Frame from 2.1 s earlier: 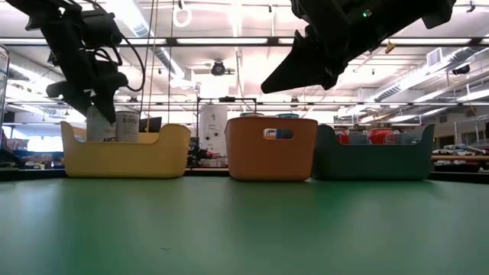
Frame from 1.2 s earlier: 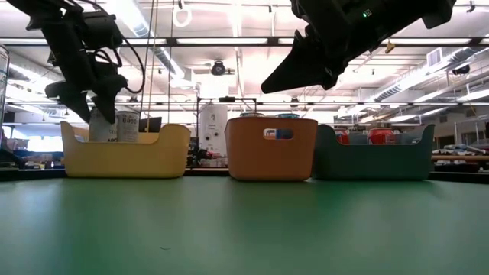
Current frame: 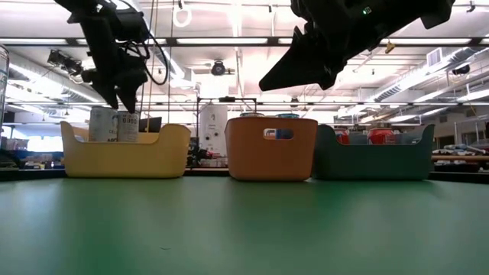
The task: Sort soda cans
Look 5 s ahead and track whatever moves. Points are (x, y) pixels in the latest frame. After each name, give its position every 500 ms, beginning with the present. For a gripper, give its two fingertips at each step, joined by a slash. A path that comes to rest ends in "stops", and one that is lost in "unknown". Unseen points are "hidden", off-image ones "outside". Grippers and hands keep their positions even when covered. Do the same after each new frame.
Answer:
tall silver can with black lettering: (126, 143) (126, 143) (124, 143) (124, 143) (124, 143) (123, 142) (120, 142) (117, 142) stops
robot's left gripper: (118, 108)/(134, 112) (123, 113)/(138, 117) (123, 115)/(137, 120) (120, 113)/(136, 120) (121, 117)/(136, 123) (123, 116)/(133, 121) (116, 115)/(127, 121) (113, 115)/(129, 123) (113, 112)/(129, 120) (120, 91)/(136, 97) (163, 35)/(167, 26)
robot's right gripper: (261, 87)/(261, 87) (261, 87)/(261, 87) (261, 87)/(261, 87) (261, 87)/(261, 87) (261, 87)/(261, 87) (261, 87)/(261, 87) (261, 87)/(261, 87) (261, 88)/(261, 88) (261, 87)/(261, 87) (261, 87)/(261, 87) (252, 71)/(253, 73)

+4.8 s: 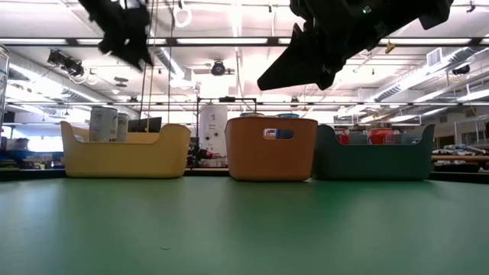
red strawberry Fanta can: hidden hidden hidden hidden hidden hidden hidden (383, 70) (360, 93) (361, 111) (372, 124)
robot's left gripper: (146, 67)/(156, 63) (171, 29)/(171, 22) (180, 11)/(174, 2) (181, 22)/(170, 13) (190, 40)/(179, 33) (192, 38)/(182, 30) (193, 38)/(182, 30) (194, 40)/(185, 32) stops
robot's right gripper: (259, 85)/(260, 87) (255, 58)/(256, 61) (301, 25)/(300, 35) outside/(423, 15) outside outside outside (426, 17)/(413, 48) (349, 78)/(361, 81) (356, 95)/(369, 93) (362, 111)/(374, 109)

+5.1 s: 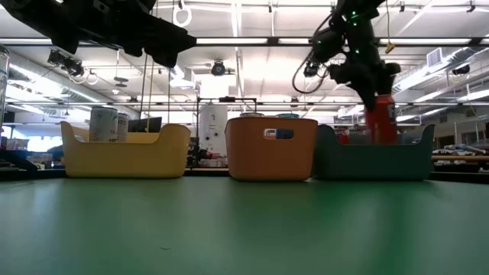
red strawberry Fanta can: (381, 122) (403, 132) (401, 149) (402, 150) (402, 143) (365, 151) (363, 153) stops
robot's right gripper: (371, 111)/(384, 108) (389, 122)/(402, 117) (390, 141)/(405, 137) (391, 139)/(411, 132) (397, 129)/(410, 125) (391, 117)/(406, 114) (354, 122)/(360, 123) (358, 154)/(358, 152) (357, 159)/(358, 157) stops

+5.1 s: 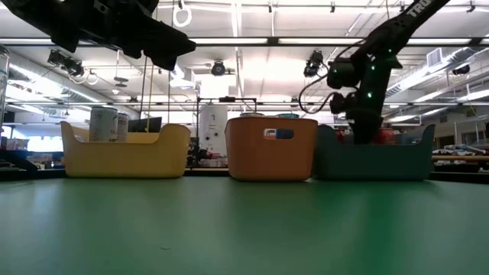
red strawberry Fanta can: (361, 154) (361, 154) (361, 154) (360, 156) (358, 156) (355, 143) (351, 131) (341, 117) (320, 102) (298, 88) (280, 128)
red soda can: (381, 152) (382, 152) (384, 152) (386, 152) (388, 152) (390, 152) stops
robot's left gripper: (195, 45)/(185, 38) (195, 45)/(185, 38) (195, 45)/(185, 38) (195, 45)/(185, 38) (194, 45)/(185, 39) (194, 46)/(185, 39) (194, 46)/(185, 40) (200, 36)/(193, 29) (213, 18)/(206, 9) (238, 47)/(232, 39) (231, 43)/(227, 38)
robot's right gripper: (355, 156)/(357, 155) (352, 140)/(353, 140) (349, 157)/(353, 155) (353, 164)/(355, 161) (351, 171)/(354, 169) (348, 164)/(354, 164) (339, 139)/(348, 142) (331, 90)/(339, 97) (308, 19)/(310, 37) (291, 46)/(294, 66) (274, 106)/(280, 119)

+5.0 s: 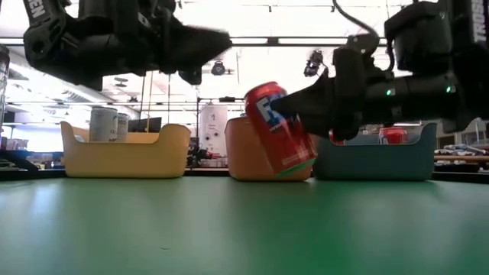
red strawberry Fanta can: (280, 128) (267, 135) (267, 139) (267, 139) (267, 138) (268, 138) (269, 138) (294, 141) (294, 141) (295, 141) (309, 83)
robot's left gripper: (231, 43)/(227, 38) (252, 90)/(252, 90) (254, 96)/(254, 96) (258, 93)/(258, 93) (258, 92)/(258, 92) (258, 92)/(258, 92) (262, 86)/(262, 86) (278, 90)/(278, 90) (241, 48)/(241, 48) (215, 60)/(215, 60) (214, 62)/(214, 62)
robot's right gripper: (274, 106)/(280, 119) (259, 115)/(267, 126) (259, 119)/(268, 130) (258, 116)/(268, 132) (258, 112)/(267, 131) (265, 98)/(273, 116) (287, 61)/(290, 84) (296, 63)/(299, 86) (279, 88)/(285, 100) (283, 118)/(285, 123) (296, 65)/(299, 74)

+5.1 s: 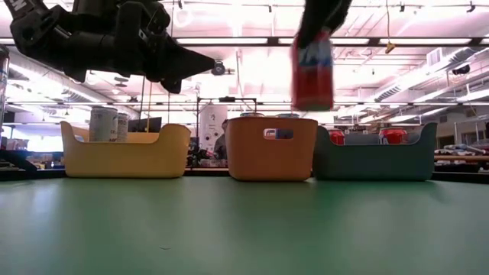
red strawberry Fanta can: (313, 69) (327, 93) (332, 129) (332, 146) (332, 150) stops
robot's left gripper: (214, 62)/(213, 62) (213, 61)/(213, 61) (213, 61)/(213, 61) (213, 62)/(213, 62) (213, 62)/(213, 62) (214, 57)/(214, 57) (219, 51)/(219, 51) (157, 25)/(156, 25) (132, 2)/(132, 2) outside outside
robot's right gripper: (298, 50)/(303, 58) (326, 65)/(342, 63) (319, 116)/(336, 116) (312, 142)/(330, 140) (310, 131)/(330, 130) (312, 102)/(330, 103) (310, 42)/(318, 58) (230, 3)/(234, 38) (121, 9)/(140, 44) outside/(70, 48) outside/(9, 65)

